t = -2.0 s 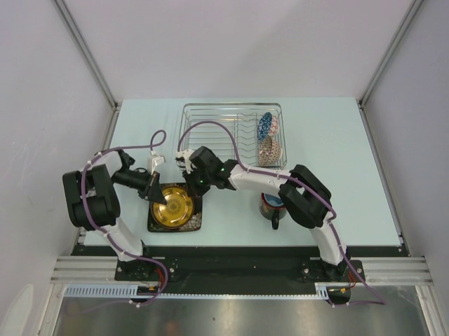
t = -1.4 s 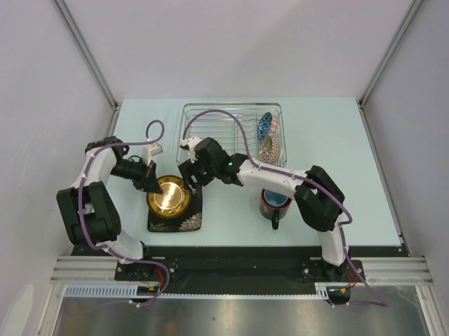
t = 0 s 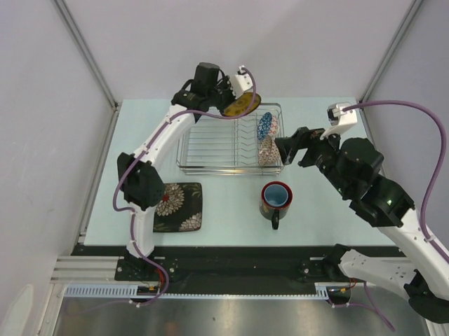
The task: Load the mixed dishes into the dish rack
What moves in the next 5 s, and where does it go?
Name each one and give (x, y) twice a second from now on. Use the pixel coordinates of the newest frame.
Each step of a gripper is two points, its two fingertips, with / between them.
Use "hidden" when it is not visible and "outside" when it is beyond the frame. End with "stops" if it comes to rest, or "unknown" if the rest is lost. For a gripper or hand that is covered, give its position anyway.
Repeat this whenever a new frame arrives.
yellow round plate: (241, 104) (244, 109) (246, 117) (248, 123) (250, 125) (248, 126) stops
robot's left gripper: (235, 99)/(236, 100) (237, 106)/(238, 107) (240, 109)/(240, 110) (245, 115)/(245, 117) (246, 115)/(247, 123) (244, 112)/(246, 131) (233, 102)/(240, 125) (166, 109)/(184, 131) (134, 181)/(152, 197) (142, 197)/(158, 210) (147, 198)/(161, 210)
robot's right gripper: (275, 138)/(301, 134) (269, 141)/(293, 138) (268, 142)/(292, 140) (268, 143)/(291, 141) (269, 142)/(292, 140) (268, 142)/(292, 141) (266, 146)/(291, 145) (247, 159)/(271, 155) (213, 191)/(232, 184) (203, 198)/(218, 190) (200, 204)/(214, 197)

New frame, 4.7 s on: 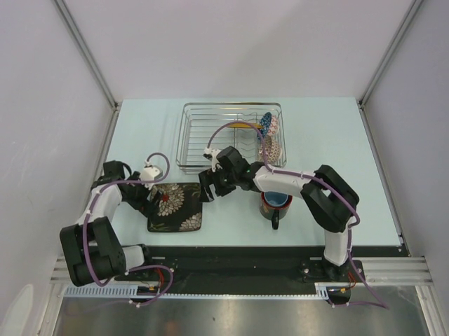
black floral square plate: (175, 207) (175, 207) (177, 209) (178, 210) (177, 210) (179, 210) (186, 213) stops
robot's left gripper: (143, 198)/(158, 211) (148, 193)/(161, 206) (159, 194)/(168, 209) (160, 193)/(169, 209) (160, 193)/(170, 209) (156, 193)/(167, 208) (172, 191)/(180, 208) (171, 192)/(179, 208) (152, 191)/(162, 206) (151, 200)/(158, 217) (150, 213)/(152, 234)
robot's right gripper: (201, 200)/(216, 192) (199, 204)/(213, 197) (194, 204)/(207, 197) (202, 202)/(206, 200) (202, 200)/(206, 198) (190, 190)/(194, 189) (177, 183)/(181, 182) (199, 204)/(212, 196) (209, 218)/(221, 210) (209, 217)/(220, 212) (205, 214)/(215, 210)

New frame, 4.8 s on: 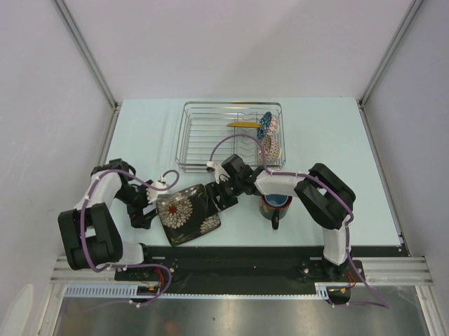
black floral square plate: (189, 215) (189, 213) (192, 212) (197, 213) (202, 206) (219, 148) (238, 117) (246, 111) hidden hidden hidden
robot's left gripper: (146, 208)/(150, 228) (156, 206)/(159, 226) (160, 201)/(164, 222) (168, 203)/(172, 223) (163, 181)/(171, 199) (160, 155)/(172, 166) (166, 131)/(182, 138) (175, 137)/(192, 143) (180, 149)/(195, 156) (182, 160)/(196, 169) (180, 166)/(194, 177)
robot's right gripper: (207, 216)/(217, 211) (204, 215)/(213, 210) (204, 213)/(212, 209) (206, 203)/(208, 203) (209, 200)/(210, 199) (229, 146)/(230, 145) (256, 110)/(258, 109) (259, 102)/(260, 101) (249, 117)/(250, 115) (253, 116)/(254, 114) (251, 128)/(252, 126)

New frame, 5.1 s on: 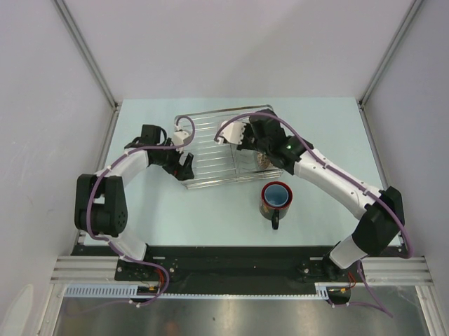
robot's left gripper: (181, 166)/(194, 177) (180, 166)/(194, 177) (179, 165)/(192, 177) (178, 165)/(191, 176) (177, 164)/(191, 175) (176, 159)/(190, 170) stops
robot's right gripper: (250, 131)/(250, 129) (246, 138)/(246, 136) (243, 146)/(243, 144) (242, 148)/(242, 144) (248, 160)/(251, 135) (262, 158)/(283, 137) (267, 188)/(285, 181) (274, 192)/(285, 190) (277, 186)/(289, 184) (279, 189)/(290, 187) (280, 191)/(288, 189)

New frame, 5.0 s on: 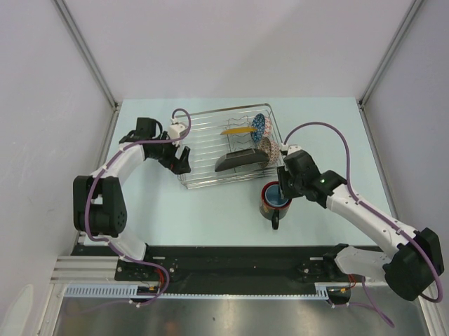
light blue cup: (276, 197) (273, 196) (271, 195) (262, 160) (241, 133) (227, 124) (218, 128) (218, 127) (207, 126) (196, 125) (196, 129)
robot's left gripper: (176, 159)/(190, 170) (176, 159)/(190, 170) (174, 150)/(189, 162) (189, 124)/(199, 133) (204, 114)/(199, 113) (217, 128)/(209, 128) (218, 129)/(213, 130) (218, 129)/(215, 129) (212, 117)/(219, 119) (186, 118)/(200, 124) (188, 125)/(199, 135)
robot's right gripper: (280, 191)/(287, 190) (281, 193)/(283, 193) (281, 192)/(281, 192) (278, 153)/(278, 153) (252, 125)/(252, 125) (240, 120)/(240, 120) (230, 123)/(230, 123) (229, 121)/(230, 122) (272, 116)/(284, 124) (284, 126)/(299, 133) (283, 135)/(299, 143)

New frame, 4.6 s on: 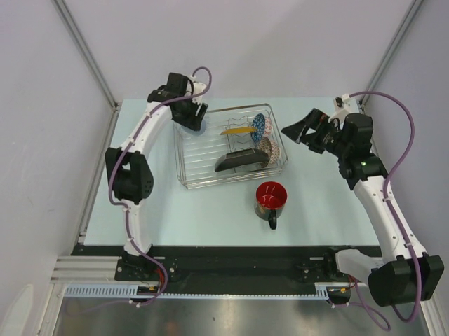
light blue cup: (194, 125) (196, 130) (197, 136) (196, 141) stops
robot's left gripper: (185, 122)/(199, 129) (189, 126)/(200, 136) (191, 131)/(199, 143) (189, 135)/(195, 148) (190, 129)/(196, 146) (192, 125)/(199, 144) (193, 119)/(201, 138) (192, 122)/(201, 141) (192, 105)/(205, 126) (192, 106)/(209, 124) (197, 119)/(214, 134)
robot's right gripper: (284, 130)/(299, 137) (283, 136)/(299, 143) (283, 138)/(298, 145) (276, 142)/(292, 148) (272, 144)/(288, 151) (271, 147)/(287, 152) (274, 149)/(291, 154) (276, 151)/(293, 156) (283, 176)/(307, 182) (284, 194)/(306, 200) (281, 194)/(297, 198)

